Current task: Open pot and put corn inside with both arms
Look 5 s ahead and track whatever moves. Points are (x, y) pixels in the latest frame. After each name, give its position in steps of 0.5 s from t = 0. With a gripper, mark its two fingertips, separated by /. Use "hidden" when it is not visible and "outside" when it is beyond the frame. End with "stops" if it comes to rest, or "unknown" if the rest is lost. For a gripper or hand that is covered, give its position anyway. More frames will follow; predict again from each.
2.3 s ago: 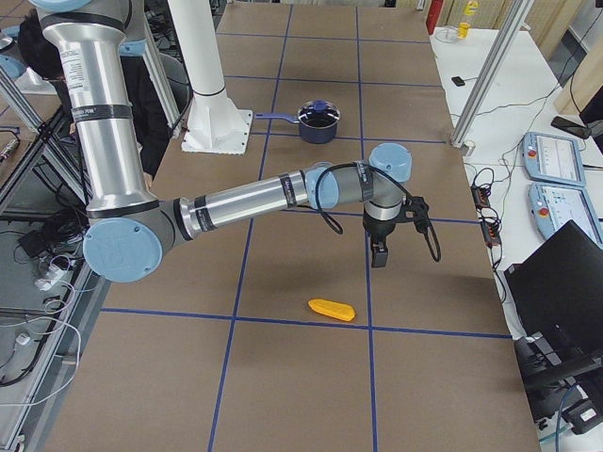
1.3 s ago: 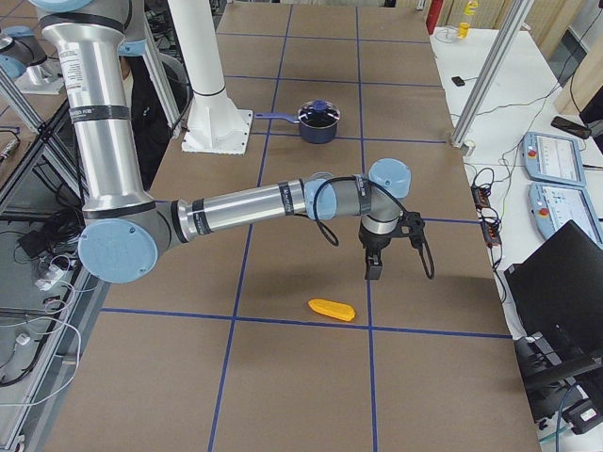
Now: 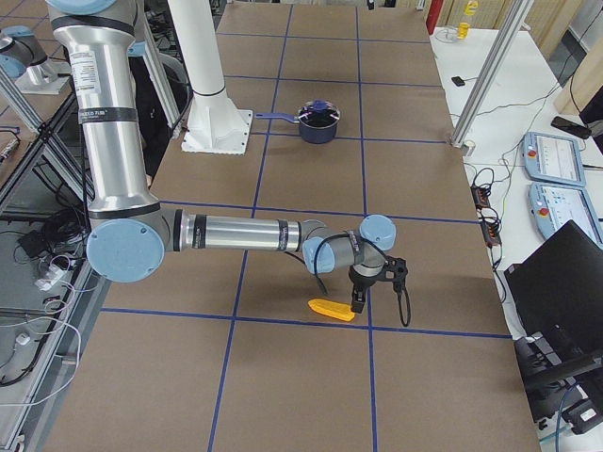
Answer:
yellow corn cob: (332, 309) (332, 309) (332, 309) (332, 309) (333, 308) (334, 306) (336, 304) (354, 290) (372, 265) (385, 244) (387, 241)
robot's left gripper: (369, 5)/(370, 10) (368, 10)/(370, 14) (367, 11)/(370, 15) (367, 10)/(369, 14) (366, 10)/(368, 14) (366, 10)/(368, 14) (366, 10)/(368, 14) (363, 21)/(366, 25) (351, 47)/(352, 53) (331, 71)/(329, 79) (321, 84)/(316, 94)
robot's right gripper: (357, 281)/(354, 309) (341, 293)/(338, 320) (337, 296)/(334, 324) (339, 295)/(336, 322) (338, 297)/(336, 321) (337, 300)/(335, 319) (338, 302)/(337, 314) (357, 286)/(357, 298) (380, 255)/(379, 267) (389, 241)/(389, 252) (391, 235)/(390, 246)

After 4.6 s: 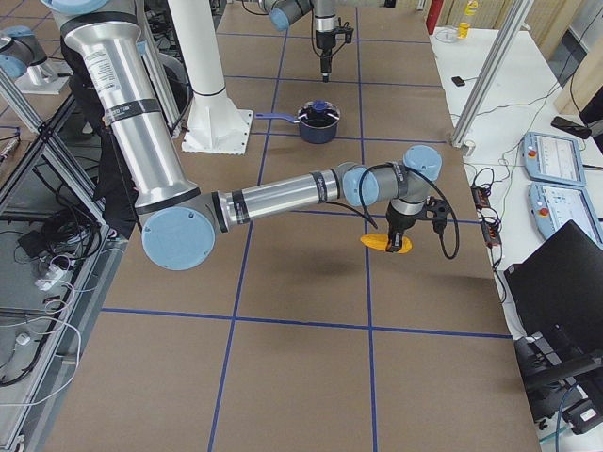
yellow corn cob: (386, 243) (387, 241) (387, 239) (387, 238) (387, 238) (387, 238) (389, 236) (390, 234) (392, 213) (380, 183) (368, 153)
glass lid with blue knob: (318, 113) (318, 113) (318, 113) (318, 113) (318, 113) (318, 113) (319, 111) (319, 109) (323, 94) (325, 82) (328, 69)
robot's left gripper: (329, 73)/(326, 82) (321, 85)/(316, 95) (322, 94)/(317, 105) (321, 98)/(316, 110) (321, 101)/(316, 113) (321, 103)/(317, 113) (321, 104)/(317, 113) (321, 99)/(317, 107) (325, 84)/(320, 91) (329, 69)/(324, 75) (331, 59)/(326, 64)
robot's right gripper: (390, 239)/(389, 251) (391, 235)/(390, 246) (391, 234)/(391, 246) (391, 234)/(390, 245) (391, 234)/(390, 246) (391, 234)/(391, 246) (392, 234)/(391, 246) (394, 231)/(393, 243) (400, 207)/(397, 218) (389, 172)/(386, 181) (374, 147)/(370, 156)

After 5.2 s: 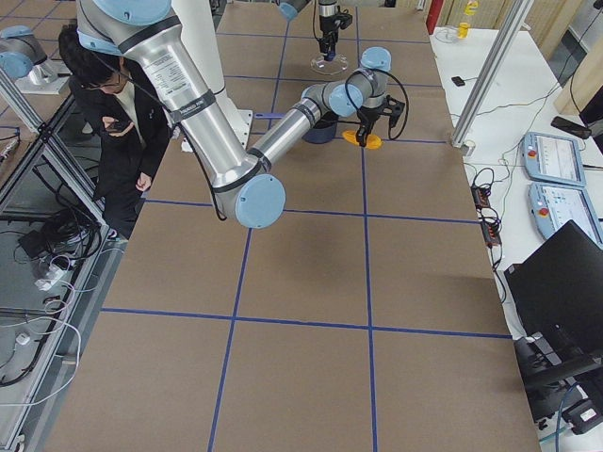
yellow corn cob: (362, 139) (352, 128) (347, 124) (338, 121) (329, 119) (321, 118) (313, 116) (310, 118) (312, 122) stops
robot's right gripper: (366, 138)/(362, 146) (356, 126)/(352, 134) (352, 122)/(347, 130) (343, 121)/(339, 128) (331, 117)/(328, 124) (322, 116)/(318, 123) (313, 117)/(309, 123) (314, 113)/(310, 120) (322, 109)/(317, 118) (328, 102)/(319, 117) (328, 102)/(319, 117)

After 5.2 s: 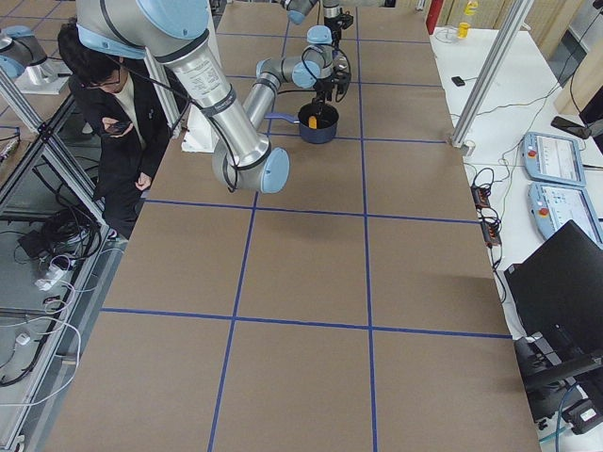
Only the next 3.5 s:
robot's left gripper: (335, 51)/(329, 56) (341, 42)/(333, 48) (351, 23)/(344, 28) outside/(352, 5) outside outside stops
robot's right gripper: (328, 102)/(320, 117) (339, 100)/(331, 116) (371, 118)/(366, 137) (383, 162)/(384, 185) (381, 204)/(385, 232) (373, 221)/(375, 250) (358, 234)/(359, 264) (359, 242)/(359, 273)

